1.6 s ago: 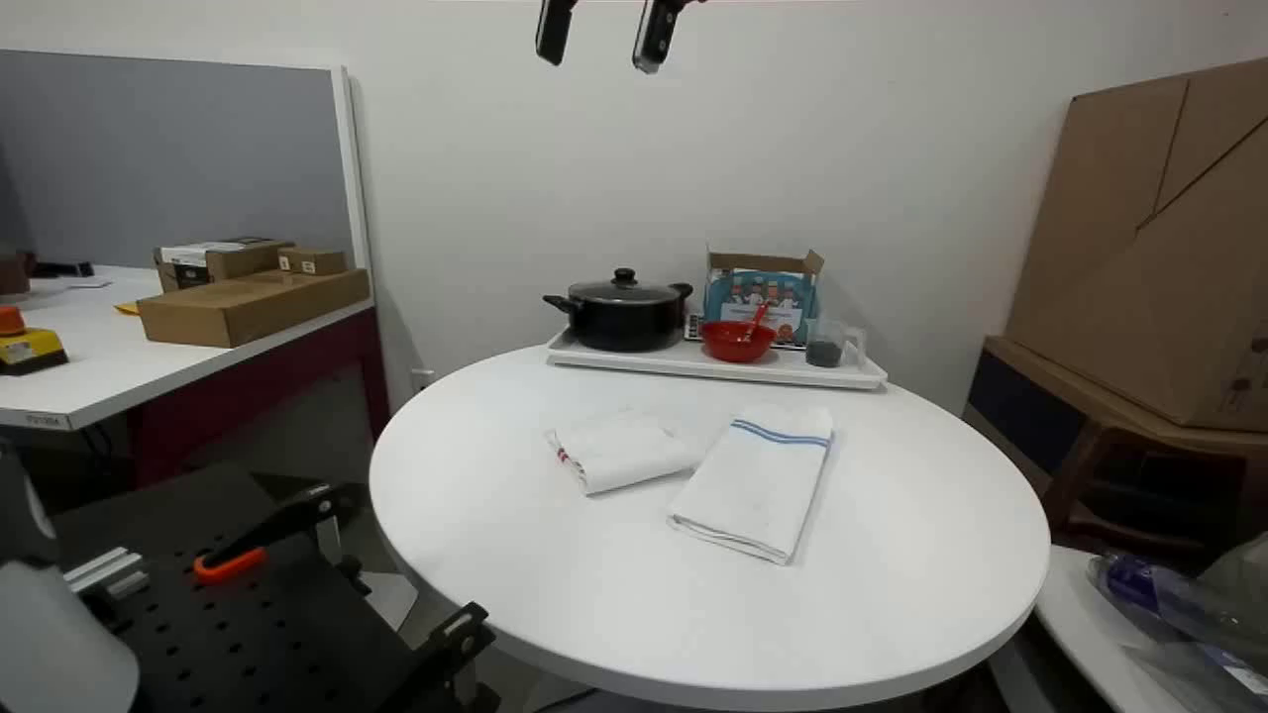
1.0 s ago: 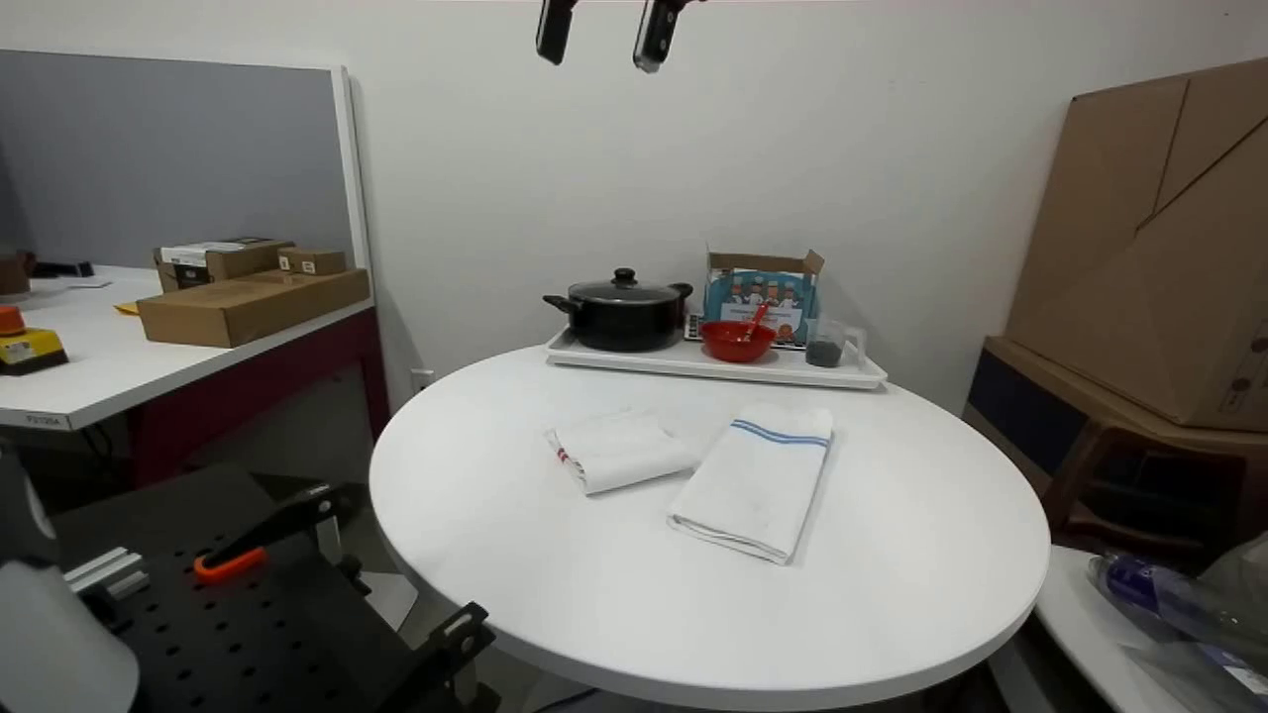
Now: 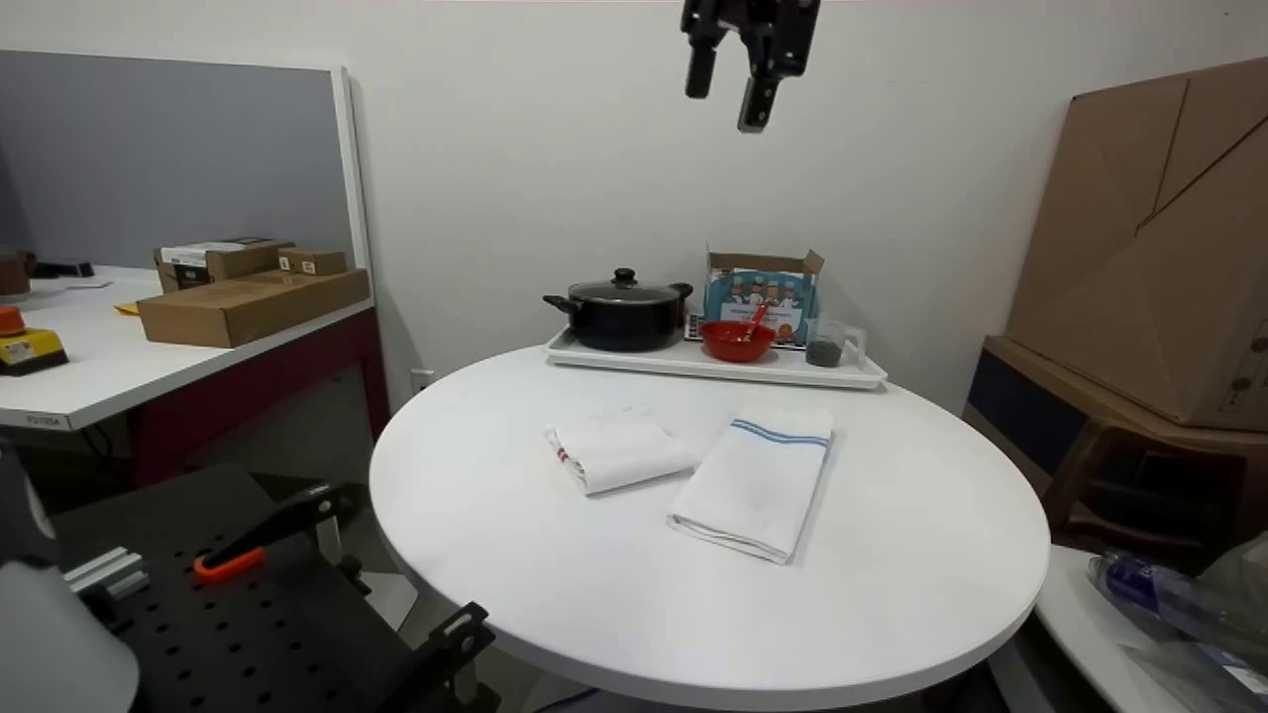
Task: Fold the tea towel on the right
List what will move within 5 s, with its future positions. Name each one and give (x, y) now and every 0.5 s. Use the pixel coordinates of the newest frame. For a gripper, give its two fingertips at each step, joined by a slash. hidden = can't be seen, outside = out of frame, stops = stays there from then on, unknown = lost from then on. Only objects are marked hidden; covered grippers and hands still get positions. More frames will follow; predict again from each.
gripper: (750, 134)/(699, 103) (870, 227)/(834, 189) (830, 304)/(834, 261) (808, 342)/(824, 298) (797, 400)/(812, 355) (787, 470)/(802, 422) (759, 521)/(775, 471) (741, 546)/(756, 496) (741, 560)/(751, 518) (749, 539)/(751, 528) (711, 507)/(711, 501)

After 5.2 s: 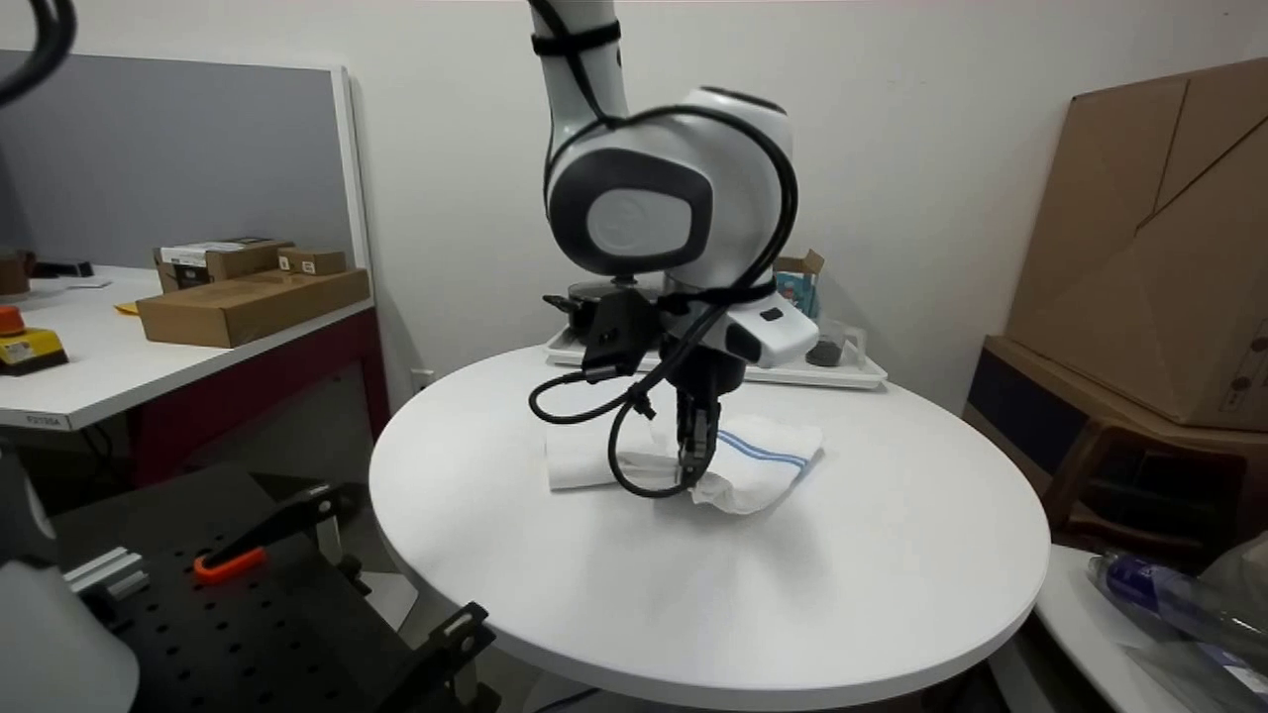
white tea towel with blue stripes: (731, 458) (716, 429) (701, 400) (704, 394) (719, 403) (734, 412) (745, 433) (749, 451) (741, 467) stops
white tea towel with red stripes: (604, 452) (589, 453) (575, 455) stops
gripper: (687, 485)/(687, 479) (649, 426)/(648, 420) (688, 351)/(687, 345) (721, 343)/(720, 337) (744, 349)/(743, 344) (754, 354)/(753, 349) (759, 395)/(759, 390) (767, 408)/(767, 403) (743, 446)/(742, 440) (743, 462)/(737, 439) (729, 455)/(703, 408)

